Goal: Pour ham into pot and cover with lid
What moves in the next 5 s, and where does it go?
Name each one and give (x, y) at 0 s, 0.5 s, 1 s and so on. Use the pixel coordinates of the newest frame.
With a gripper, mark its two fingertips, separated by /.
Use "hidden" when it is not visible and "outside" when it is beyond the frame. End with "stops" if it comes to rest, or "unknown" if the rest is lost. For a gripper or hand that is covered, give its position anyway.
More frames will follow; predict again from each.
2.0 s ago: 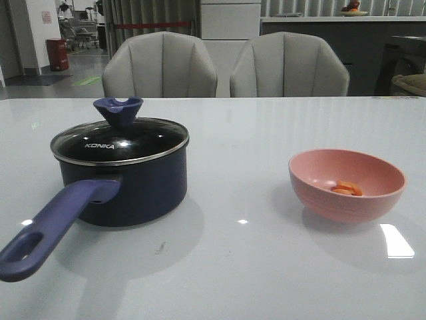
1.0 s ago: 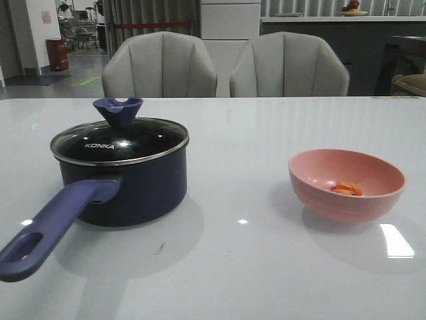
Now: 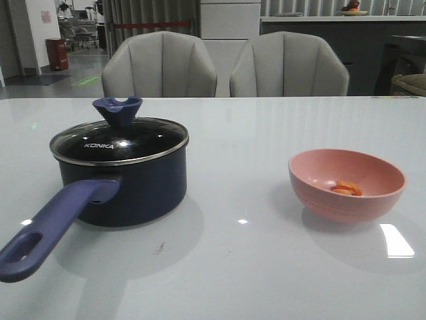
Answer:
glass lid with blue knob: (120, 137) (120, 137) (120, 137) (120, 137) (120, 137) (120, 137) (120, 137) (120, 137) (120, 137) (113, 115) (56, 85)
left gripper: outside outside outside (11, 56)/(59, 56) (69, 78)/(128, 81) (86, 87)/(150, 92) (87, 112)/(151, 115) (90, 116)/(148, 119) (91, 115)/(149, 117) (83, 94)/(141, 96) (37, 51)/(98, 53)

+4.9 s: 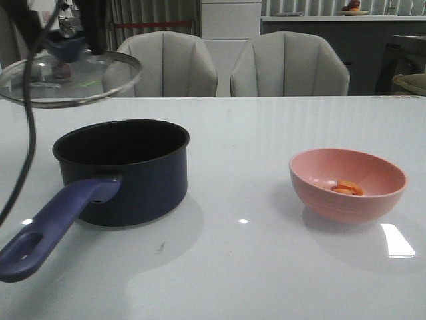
glass lid with blue knob: (69, 76) (3, 121) (5, 149) (8, 178) (12, 201) stops
left gripper: (37, 51)/(98, 53) outside outside outside (0, 179)/(0, 179) outside outside outside outside outside outside

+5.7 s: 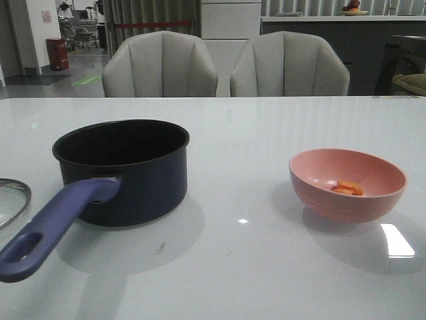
pink bowl: (347, 185) (347, 185) (345, 183) (333, 166) (290, 107) (167, 33) (123, 25) (111, 33) (102, 40) (105, 42) (96, 29)
orange ham slices: (347, 191) (347, 191) (344, 190) (333, 183) hidden (163, 49) (123, 56) (123, 80) (125, 99) (128, 94) (116, 78)
right gripper: outside (408, 133)/(424, 137) (373, 176)/(411, 180) (367, 169)/(386, 173) (325, 107)/(345, 110) (206, 31)/(226, 34) (160, 25)/(178, 30) (139, 45)/(156, 55) (125, 64)/(140, 76) (132, 71)/(148, 80) (128, 64)/(145, 71)

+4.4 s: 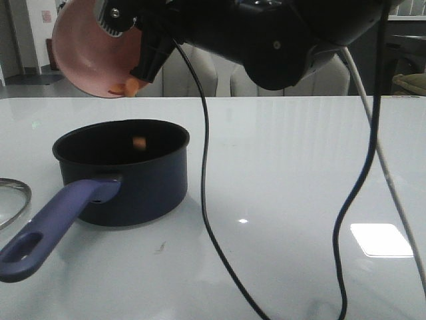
pink bowl: (106, 44) (99, 32) (102, 26) (152, 36) (256, 63) (345, 117) (360, 178) stops
orange ham slices: (130, 97) (116, 78) hidden hidden hidden hidden hidden hidden hidden hidden hidden
right gripper: (133, 73)/(148, 81) (130, 66)/(146, 73) (125, 48)/(137, 58) (170, 36)/(181, 44) (289, 61)/(311, 61) (374, 114)/(399, 114) (383, 171)/(414, 169) (382, 152)/(416, 151) outside outside outside

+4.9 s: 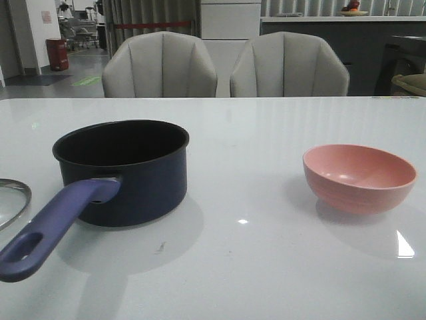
glass lid with blue knob: (12, 201) (12, 201) (12, 201) (12, 201) (12, 201) (12, 201) (12, 201) (12, 201) (12, 201) (12, 201) (12, 189)

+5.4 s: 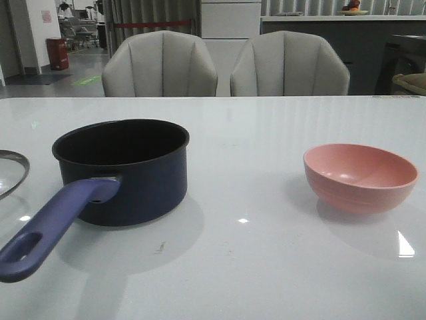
glass lid with blue knob: (12, 172) (14, 113) (56, 89) (100, 108) (112, 119) (116, 127) (119, 130) (119, 129) (119, 136) stops
left gripper: outside outside (35, 63)/(89, 62) (68, 85)/(120, 86) (81, 97)/(132, 99) (87, 104)/(138, 107) (91, 106)/(142, 108) (91, 105)/(143, 107) (91, 113)/(145, 115) (88, 101)/(145, 101) (87, 93)/(145, 93)

